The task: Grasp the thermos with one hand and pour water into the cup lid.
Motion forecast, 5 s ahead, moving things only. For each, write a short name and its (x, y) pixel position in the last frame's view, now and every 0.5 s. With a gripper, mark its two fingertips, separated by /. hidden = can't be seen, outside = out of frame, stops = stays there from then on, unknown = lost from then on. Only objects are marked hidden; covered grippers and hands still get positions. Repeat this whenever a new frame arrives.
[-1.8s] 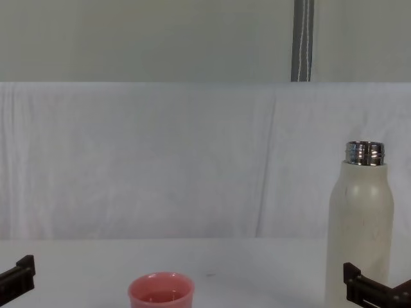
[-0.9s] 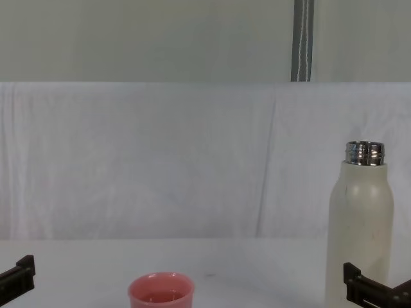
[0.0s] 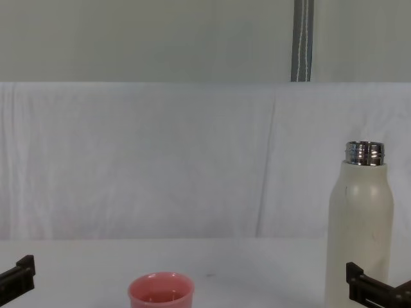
cream thermos bottle: (360, 241) (360, 241) (360, 241) (360, 241) (360, 241) (360, 241) (360, 241) (360, 241) (359, 235) (358, 228) (361, 208)
robot's right gripper: (348, 263)/outside (345, 254)/(409, 250) (344, 242)/(407, 242) (338, 242)/(399, 241) (335, 238)/(393, 235) (330, 234)/(387, 231) (328, 234)/(384, 231) (323, 232)/(378, 229) (324, 232)/(377, 229) (323, 224)/(376, 218) (326, 199)/(380, 189)

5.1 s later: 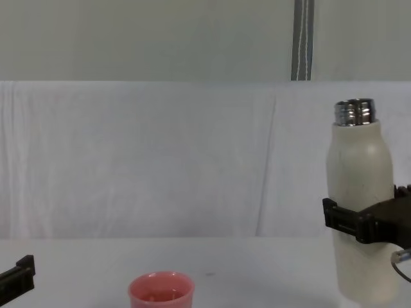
cream thermos bottle: (362, 204) (330, 186) (299, 178) (278, 203) (276, 219) (273, 230) (270, 234) (266, 239) (266, 240) (269, 238) (270, 234)
robot's right gripper: (325, 198)/(378, 185) (297, 192)/(344, 160) (265, 189)/(306, 145) (249, 223)/(281, 170) (248, 245)/(272, 188) (255, 254)/(274, 197) (251, 261)/(265, 202) (248, 264)/(259, 205) (249, 264)/(257, 205) (253, 262)/(260, 204) (255, 258)/(261, 200)

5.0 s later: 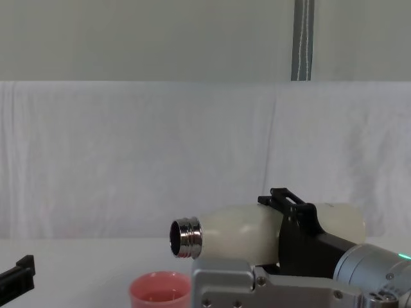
cream thermos bottle: (270, 234) (271, 230) (269, 228) (266, 227) (265, 227) (264, 226) (266, 224) (269, 220) stops
robot's right gripper: (255, 258)/(261, 200) (257, 255)/(260, 197) (255, 251)/(257, 193) (252, 251)/(254, 193) (251, 250)/(253, 192) (251, 250)/(252, 192) (253, 248)/(254, 190) (256, 245)/(257, 187) stops

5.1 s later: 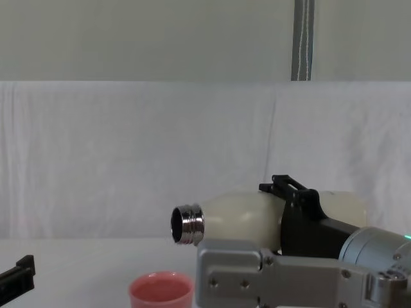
cream thermos bottle: (272, 221) (274, 208) (281, 191) (289, 186) (301, 180) (317, 179) (333, 185) (347, 195) (361, 205) (367, 219) (367, 227)
robot's right gripper: (256, 246)/(262, 187) (253, 232)/(266, 173) (258, 213)/(277, 154) (264, 206)/(289, 149) (272, 194)/(309, 144) (288, 188)/(335, 150) (301, 190)/(353, 164) (316, 199)/(368, 181) (323, 201)/(375, 190) (331, 214)/(382, 207) (330, 218)/(380, 213)

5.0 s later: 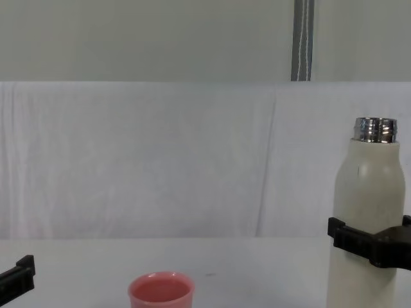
cream thermos bottle: (367, 227) (363, 233) (359, 235) (358, 237) (356, 238) stops
robot's right gripper: (330, 218)/(380, 213) (328, 223)/(376, 218) (324, 223)/(372, 219) (322, 227)/(369, 224) (321, 228)/(369, 223) (323, 230)/(371, 226) (322, 230)/(372, 225) (322, 230)/(372, 225) (326, 227)/(376, 223) stops

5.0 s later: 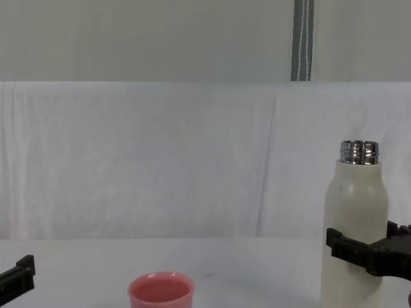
robot's right gripper: (327, 229)/(378, 223) (335, 231)/(387, 226) (347, 232)/(401, 226) (354, 241)/(410, 233) (335, 268)/(391, 257) (319, 300)/(376, 286) outside/(367, 298) outside/(364, 300) stops

